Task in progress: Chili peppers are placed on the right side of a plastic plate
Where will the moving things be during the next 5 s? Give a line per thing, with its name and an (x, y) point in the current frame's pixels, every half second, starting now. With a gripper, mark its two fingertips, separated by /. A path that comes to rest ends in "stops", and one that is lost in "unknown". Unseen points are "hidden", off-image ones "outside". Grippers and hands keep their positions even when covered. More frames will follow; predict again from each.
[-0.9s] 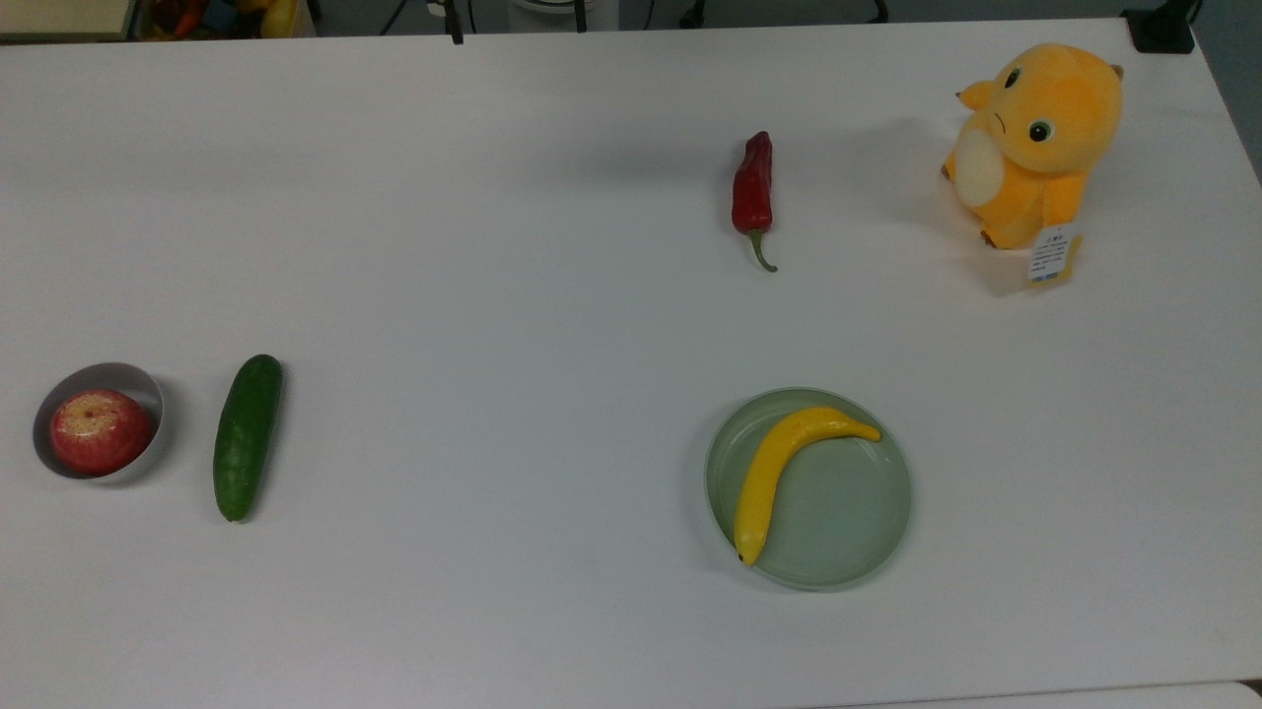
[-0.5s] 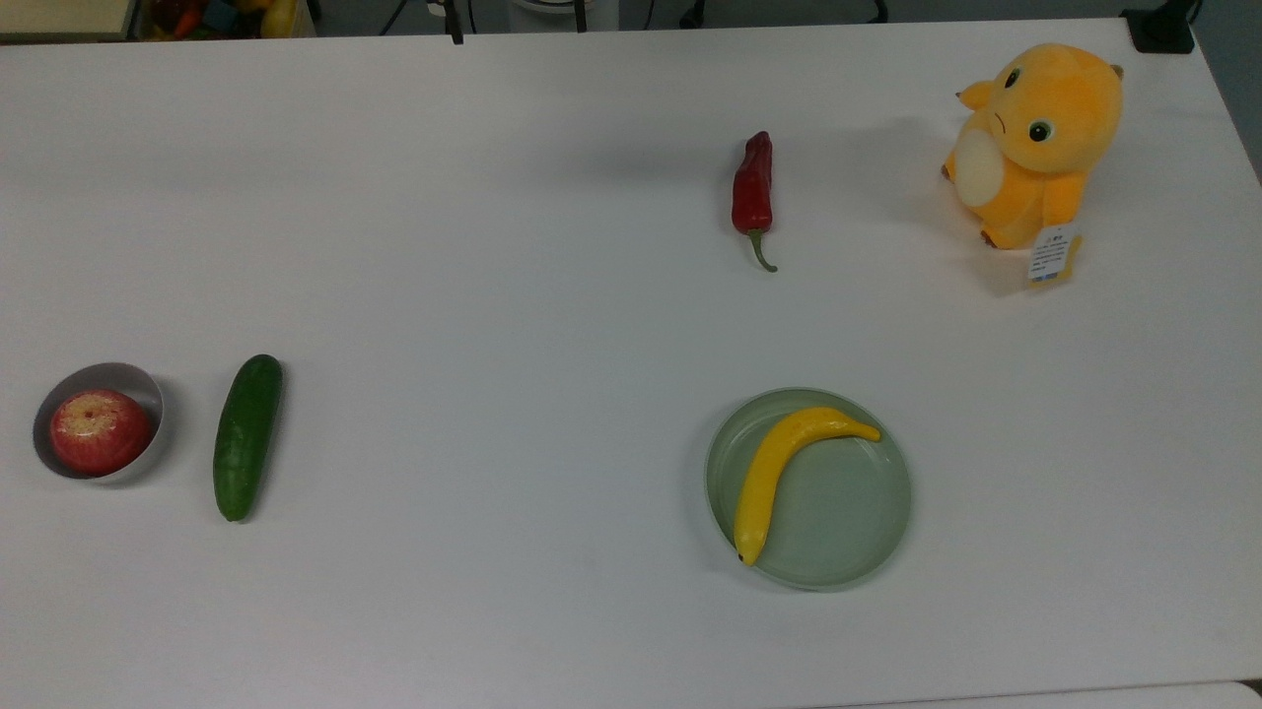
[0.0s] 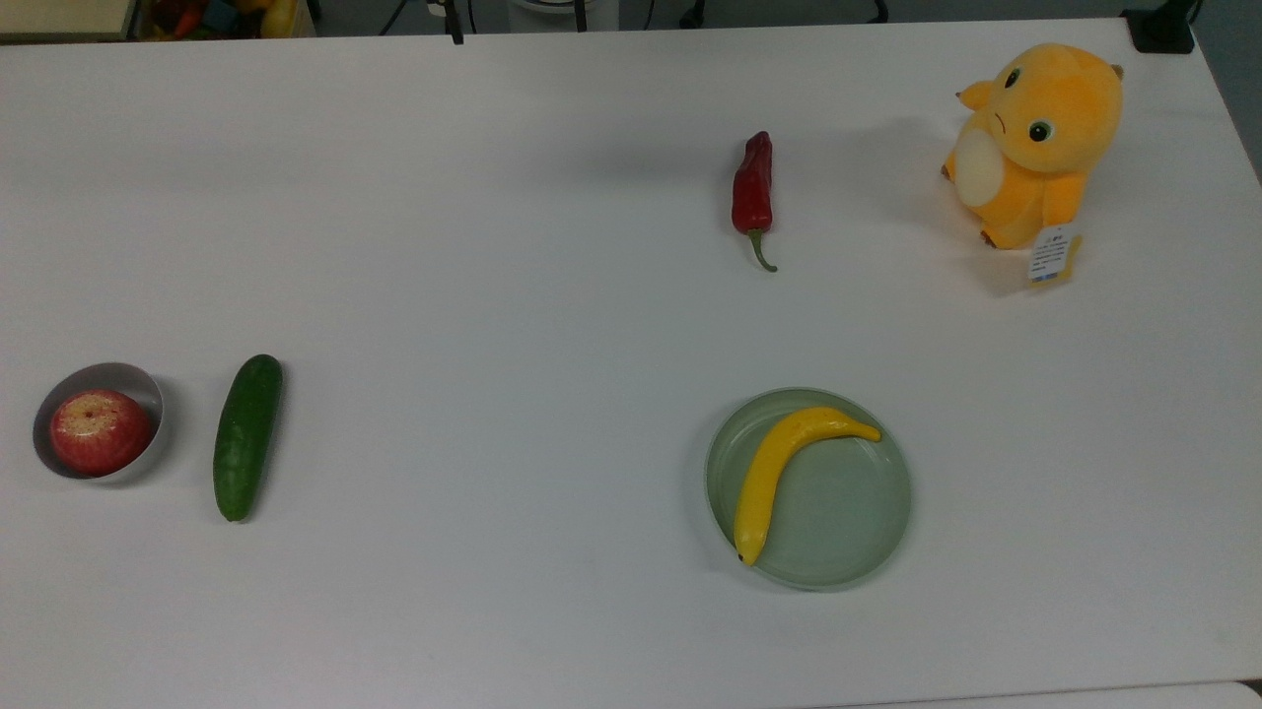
red chili pepper: (753, 195) (753, 195) (753, 195) (753, 195) (753, 195) (744, 210) (683, 312) (631, 434) (642, 472) (649, 492) (649, 492)
black robot gripper: (457, 43)/(582, 31) (509, 48)/(625, 30) (629, 77)/(730, 55) (693, 139)/(783, 123) (704, 183)/(781, 174) (720, 195)/(756, 190) (664, 293)/(705, 294) (616, 412)/(661, 417) (617, 446)/(678, 451) (602, 447)/(687, 451) (556, 325)/(666, 336)

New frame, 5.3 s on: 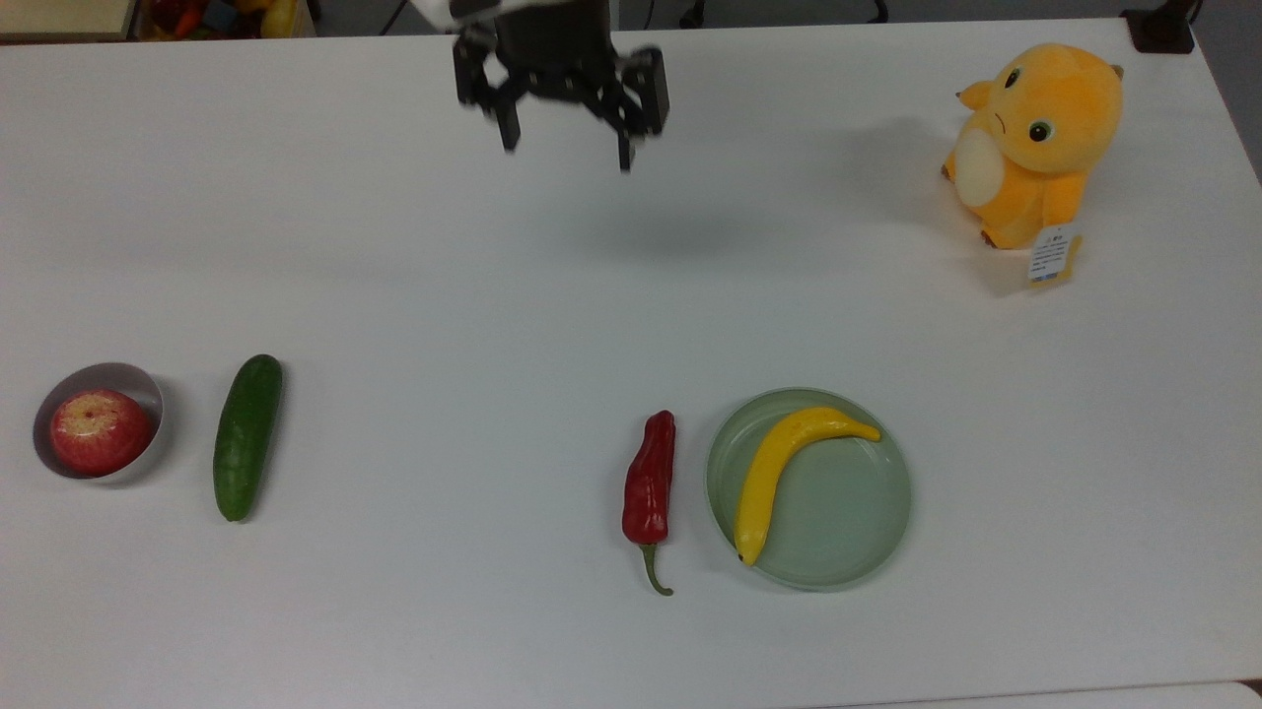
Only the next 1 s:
black robot gripper: (511, 152)/(625, 171) outside (511, 31)/(635, 35)

